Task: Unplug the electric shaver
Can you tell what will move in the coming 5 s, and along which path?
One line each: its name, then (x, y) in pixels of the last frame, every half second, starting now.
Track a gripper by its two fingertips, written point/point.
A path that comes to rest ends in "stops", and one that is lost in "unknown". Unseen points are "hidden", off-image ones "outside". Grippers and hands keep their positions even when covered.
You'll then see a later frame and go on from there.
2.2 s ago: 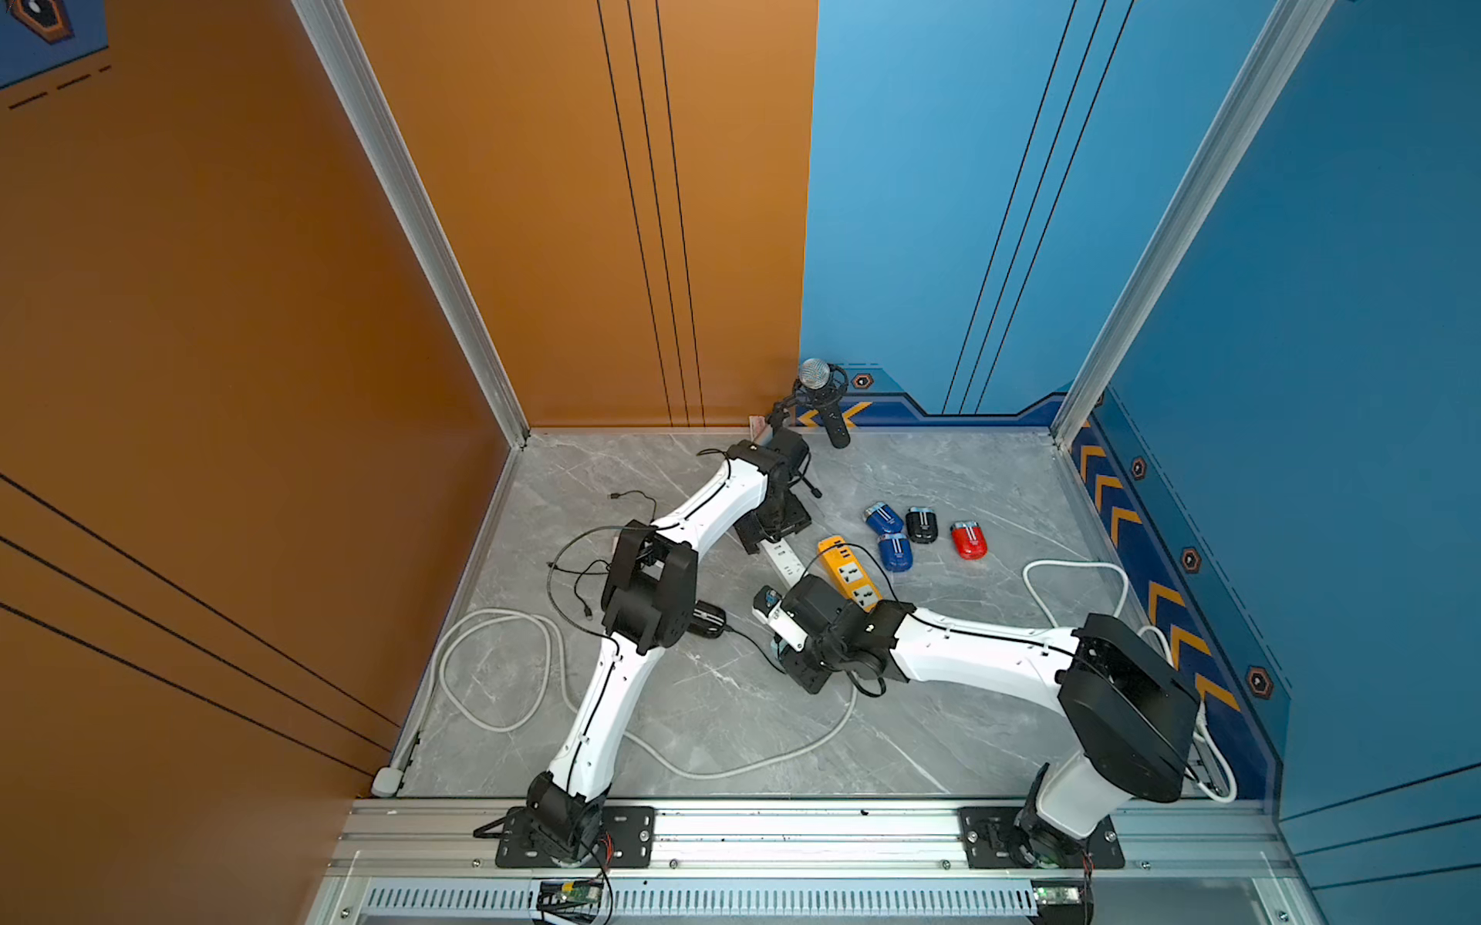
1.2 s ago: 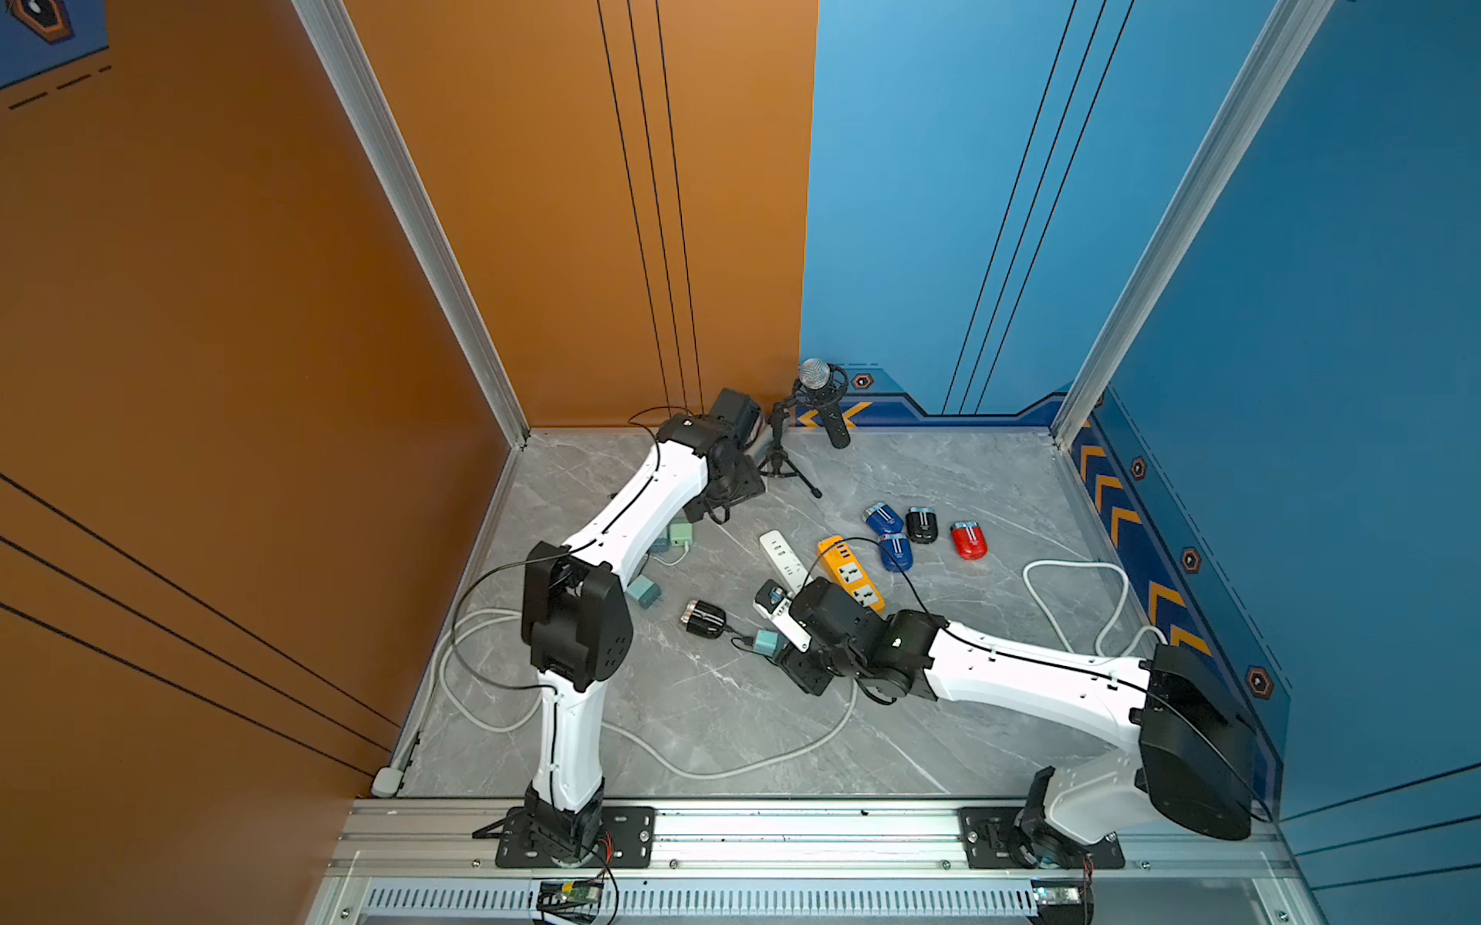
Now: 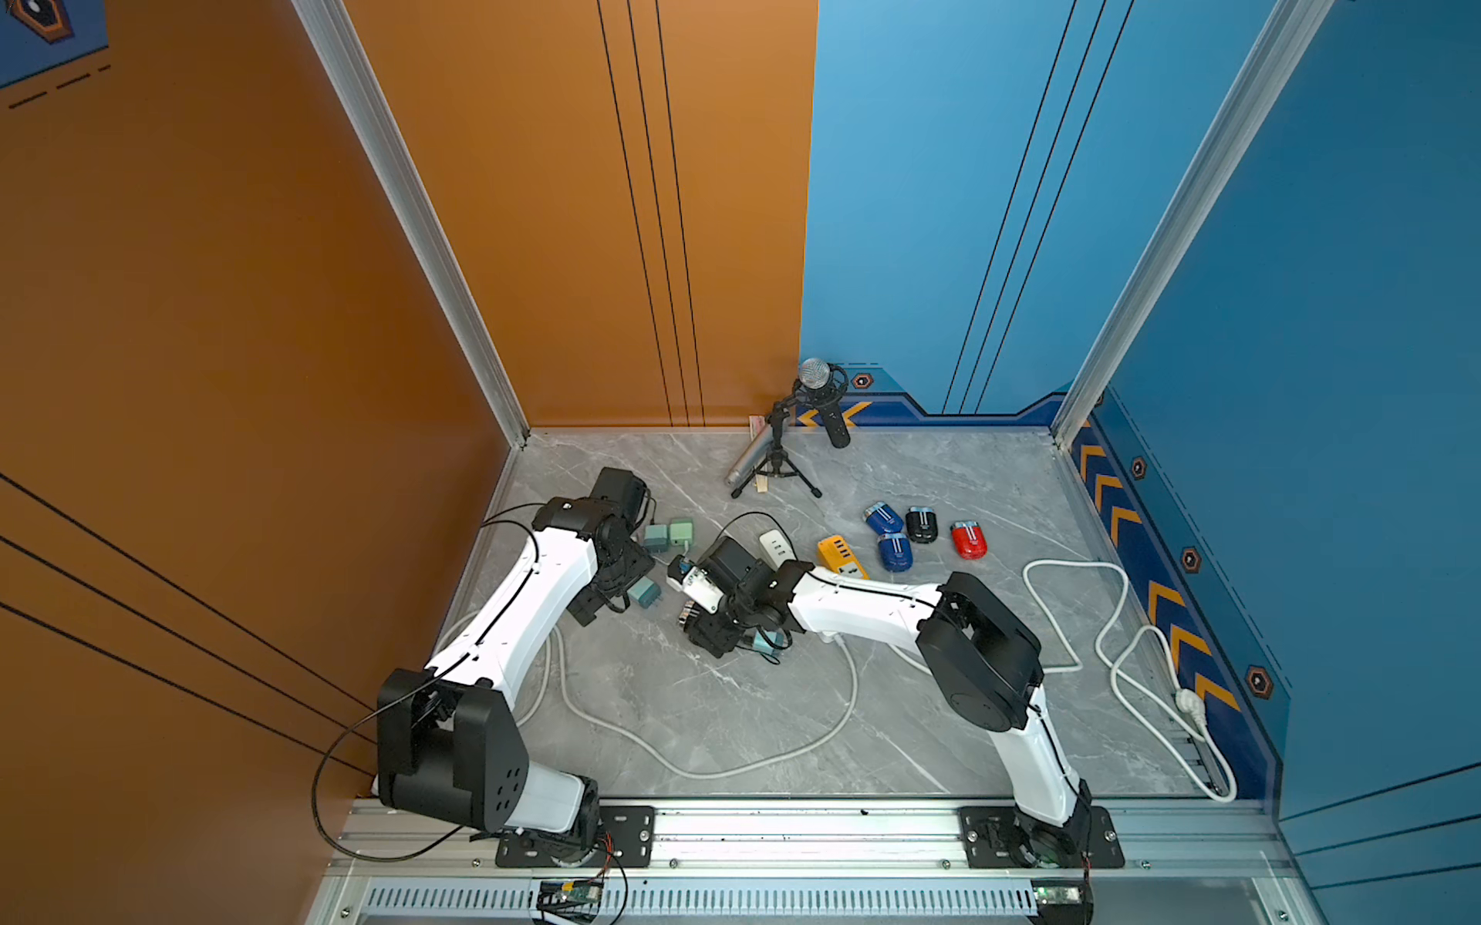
black electric shaver: (701, 617) (699, 617) (699, 617) (708, 587) (723, 536) (725, 521) (729, 519) (733, 517) (735, 514) (747, 501) (761, 497)
black charging cable: (754, 647) (751, 651) (750, 652) (752, 632) (754, 598) (753, 591) (752, 590) (751, 591) (750, 591) (748, 601) (746, 614)
robot's left gripper: (587, 610)/(629, 574) (578, 611)/(620, 574) (575, 610)/(616, 576) (594, 592)/(634, 568) (665, 592)/(697, 577) (710, 571)/(731, 564) (729, 562)/(746, 557) (744, 556)/(756, 552) (753, 548)/(755, 548) (751, 556)/(752, 556) (748, 568)/(750, 567)
robot's right gripper: (693, 640)/(716, 607) (691, 641)/(715, 609) (686, 638)/(708, 607) (701, 607)/(724, 587) (705, 535)/(733, 523) (711, 521)/(741, 516) (714, 517)/(745, 515) (717, 515)/(747, 516) (721, 510)/(752, 513) (729, 495)/(759, 502) (742, 487)/(772, 494)

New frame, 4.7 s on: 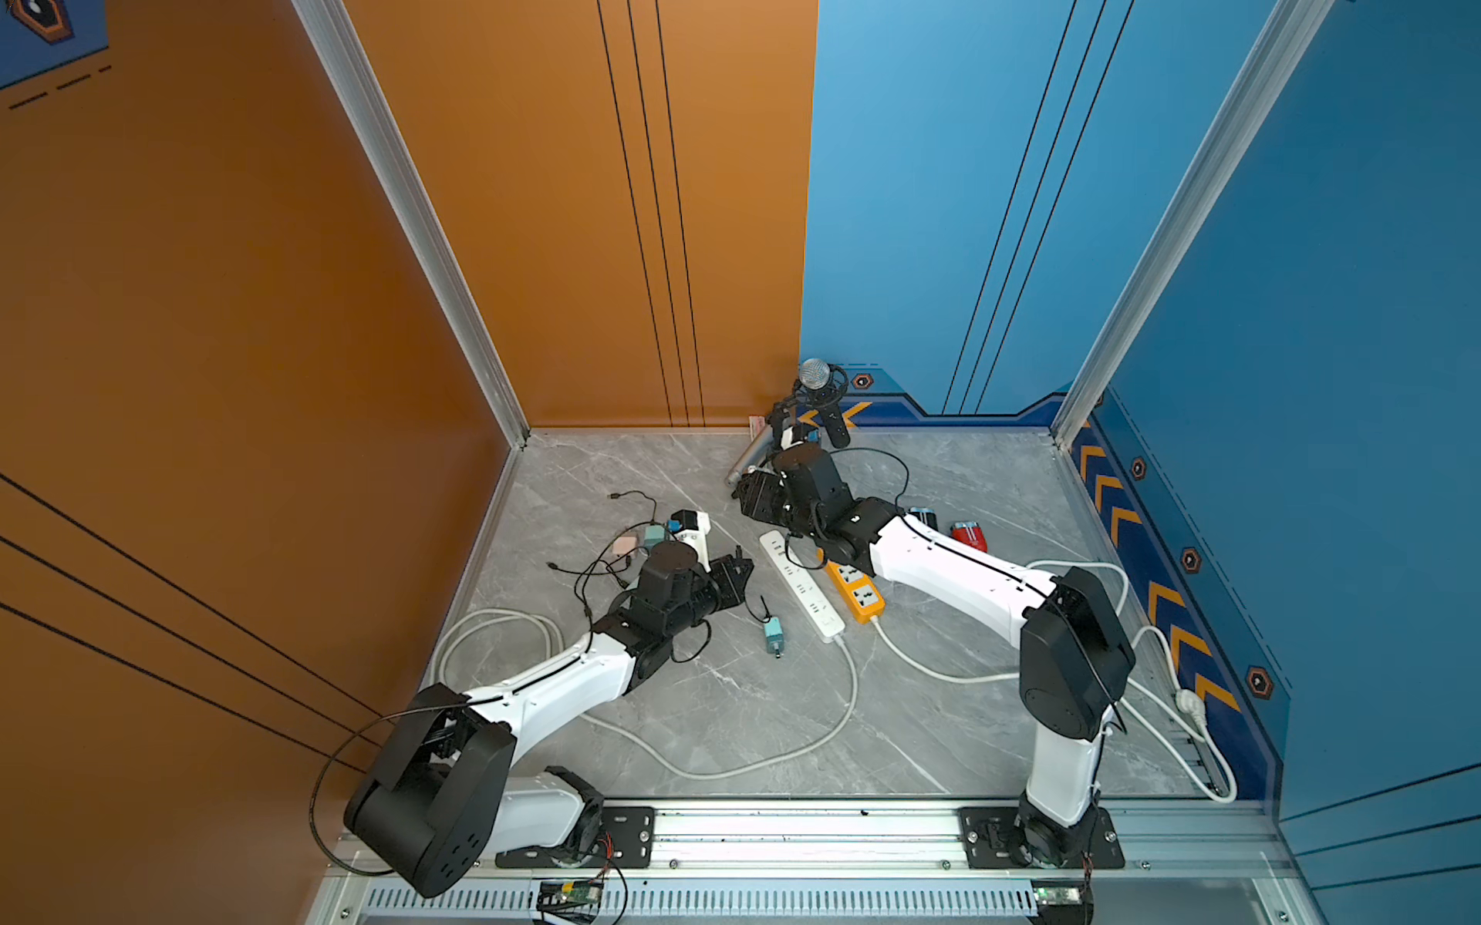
black electric shaver: (754, 493) (766, 499) (875, 513) (920, 546) (942, 559) stops
teal power adapter: (773, 631) (773, 631) (773, 631) (773, 631) (773, 631) (773, 631) (772, 634) (771, 636) (760, 640) (704, 651) (650, 653)
robot's left gripper: (750, 565)/(752, 564) (745, 582)/(746, 582) (729, 594)/(732, 594) (725, 594)/(728, 593) (701, 603)/(731, 597) (716, 592)/(756, 590) (740, 613)/(783, 616) (752, 624)/(793, 627) (762, 628)/(778, 629) (726, 630)/(742, 628) (636, 654)/(651, 646)
robot's right gripper: (739, 485)/(769, 493) (752, 497)/(783, 500) (884, 521)/(918, 523) (939, 570)/(972, 570) (933, 567)/(966, 565) (930, 562)/(964, 561) (933, 548)/(975, 549) (941, 524)/(986, 527) (937, 524)/(982, 527) (920, 521)/(964, 523) (894, 515)/(936, 515)

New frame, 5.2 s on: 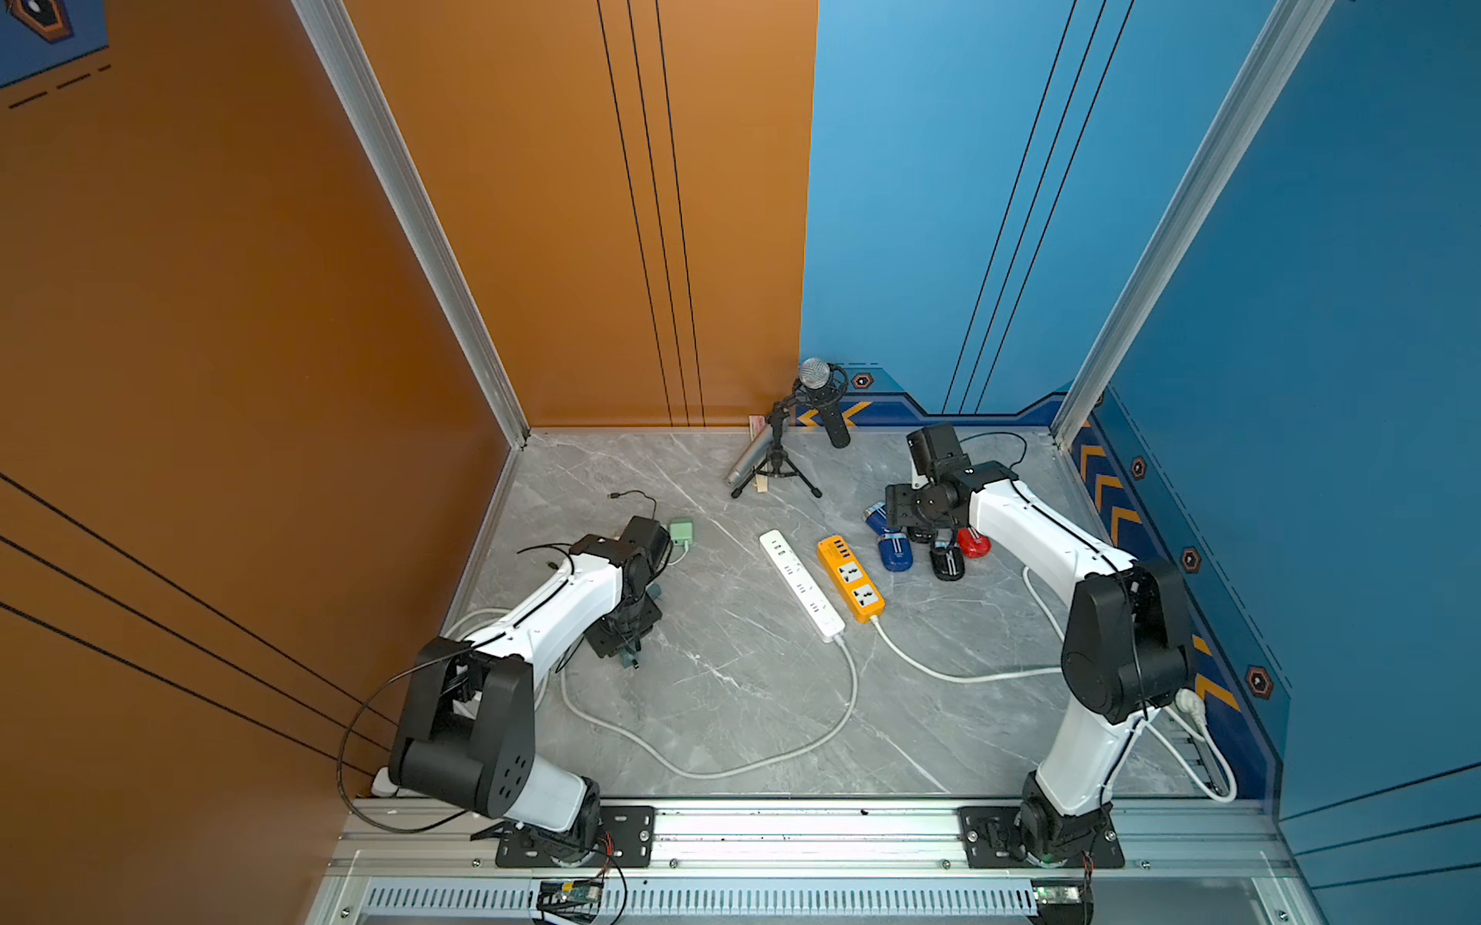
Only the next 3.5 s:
teal power adapter: (629, 650) (625, 610) (633, 598) (636, 594) (659, 575) stops
robot's left gripper: (612, 648)/(627, 638) (607, 606)/(620, 598) (615, 589)/(628, 581) (595, 607)/(645, 581) (601, 567)/(661, 555) (570, 563)/(628, 557) (584, 569)/(639, 567) (581, 558)/(637, 555)
robot's right gripper: (891, 512)/(933, 512) (894, 513)/(938, 513) (906, 517)/(952, 519) (906, 518)/(952, 520) (934, 514)/(990, 520) (969, 550)/(1029, 559) stops

